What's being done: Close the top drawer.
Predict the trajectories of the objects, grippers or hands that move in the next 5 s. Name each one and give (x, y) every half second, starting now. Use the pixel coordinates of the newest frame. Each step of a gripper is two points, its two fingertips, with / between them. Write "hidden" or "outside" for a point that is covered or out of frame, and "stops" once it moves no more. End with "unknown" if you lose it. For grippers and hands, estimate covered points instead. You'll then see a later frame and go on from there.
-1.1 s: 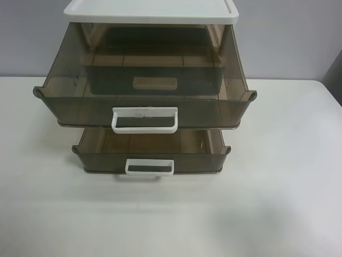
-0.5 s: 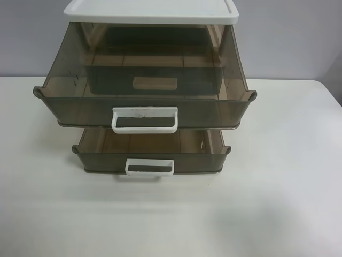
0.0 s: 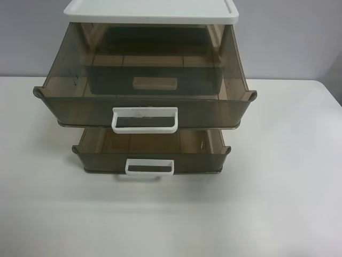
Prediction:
translucent brown drawer with white handle: (146, 80) (146, 80) (146, 80) (146, 80) (147, 79) (150, 74) (149, 66) (149, 53) (151, 44) (152, 41) (152, 41)
black robot gripper: outside outside (119, 111)/(134, 118) outside (90, 229)/(102, 233) (90, 212)/(103, 216) (93, 181)/(106, 186) (105, 135)/(117, 139) (120, 98)/(130, 104) (151, 66)/(160, 72) (216, 52)/(225, 58)

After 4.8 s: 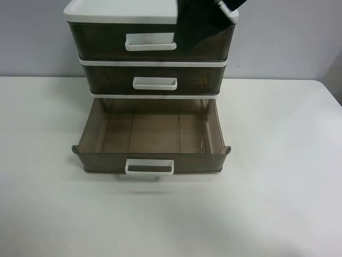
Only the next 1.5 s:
black robot gripper: (182, 41)/(190, 45) (290, 77)/(298, 86) outside outside

